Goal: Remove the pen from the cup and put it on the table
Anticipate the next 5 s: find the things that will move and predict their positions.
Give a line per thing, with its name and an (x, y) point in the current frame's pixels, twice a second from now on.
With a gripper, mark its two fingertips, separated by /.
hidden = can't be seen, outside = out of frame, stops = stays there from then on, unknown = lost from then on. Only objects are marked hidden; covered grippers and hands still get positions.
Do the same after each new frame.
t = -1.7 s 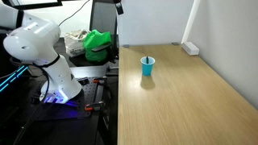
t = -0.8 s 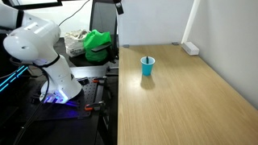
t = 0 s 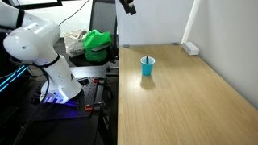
gripper: (135, 14)/(129, 13) (146, 18)/(133, 20) (151, 22)/(135, 26) (155, 28)/(138, 33) (155, 35)/(138, 40) (153, 41)/(137, 45) (154, 42)/(138, 47) (152, 41)/(137, 46) (152, 43)/(138, 48) (152, 45)/(139, 49) (151, 50)/(140, 53)

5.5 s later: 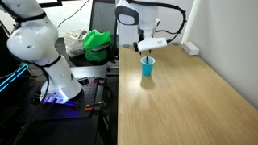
gripper: (150, 52)/(141, 54) (148, 54)/(141, 55) (149, 56)/(143, 57) (152, 58)/(146, 59) (151, 60)/(146, 61) (150, 62)/(146, 62) (150, 63)/(147, 63) (151, 62)/(147, 63) (150, 63)/(148, 63) (150, 62)/(148, 63) (151, 60)/(149, 60)

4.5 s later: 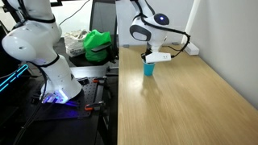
green pen: (148, 66) (148, 64) (148, 62) (149, 60) (150, 55) (150, 50) (151, 49) (153, 55) (155, 62) (159, 72) (166, 81)
gripper: (150, 62)/(148, 63) (151, 60)/(149, 60) (151, 58)/(149, 59) (149, 55)/(147, 55) (150, 49)/(148, 50) (149, 46)/(147, 47) (150, 41)/(147, 42) (152, 47)/(149, 48) (155, 55)/(152, 56) (160, 64)/(157, 64) (167, 76)/(164, 76)

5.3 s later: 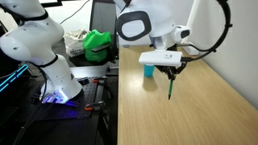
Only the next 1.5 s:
green pen: (171, 88) (169, 92) (167, 96) (166, 100)
gripper: (174, 79)/(171, 78) (179, 79)/(176, 79) (184, 80)/(172, 78) (183, 70)/(165, 68)

